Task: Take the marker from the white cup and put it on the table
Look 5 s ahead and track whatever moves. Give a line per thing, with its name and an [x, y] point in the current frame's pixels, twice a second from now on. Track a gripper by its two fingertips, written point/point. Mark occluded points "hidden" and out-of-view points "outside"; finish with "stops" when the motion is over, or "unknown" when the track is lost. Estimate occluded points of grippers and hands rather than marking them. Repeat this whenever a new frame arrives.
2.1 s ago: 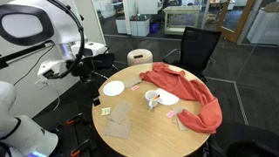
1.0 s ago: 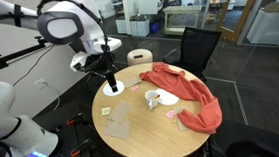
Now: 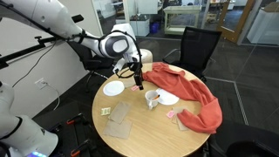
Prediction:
orange marker: [155, 99] [155, 99] [155, 99] [155, 99] [155, 99] [155, 99] [155, 99] [155, 99] [155, 98] [156, 96] [157, 91]
gripper: [143, 89]/[143, 81] [148, 90]/[148, 81] [148, 91]/[148, 83] [150, 95]/[151, 85] [152, 96]/[153, 88] [153, 95]/[153, 89] [153, 97]/[154, 92] [154, 99]/[155, 93] [156, 99]/[157, 95] [157, 97]/[157, 96] [159, 93]/[159, 92]

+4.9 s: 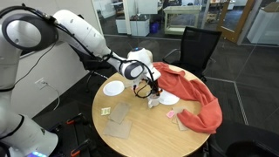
orange marker: [157, 94] [156, 84] [148, 81] [139, 78] [131, 75] [128, 84] [126, 89] [124, 91] [124, 93] stops
gripper: [159, 95]/[159, 94] [158, 86]/[158, 85] [150, 71]/[149, 70] [139, 69]/[138, 68] [132, 76]/[131, 76] [129, 84]/[129, 83] [127, 89]/[127, 88] [126, 91]/[126, 90] [126, 94]/[124, 92] [126, 95]/[123, 89] [125, 91]/[121, 84]

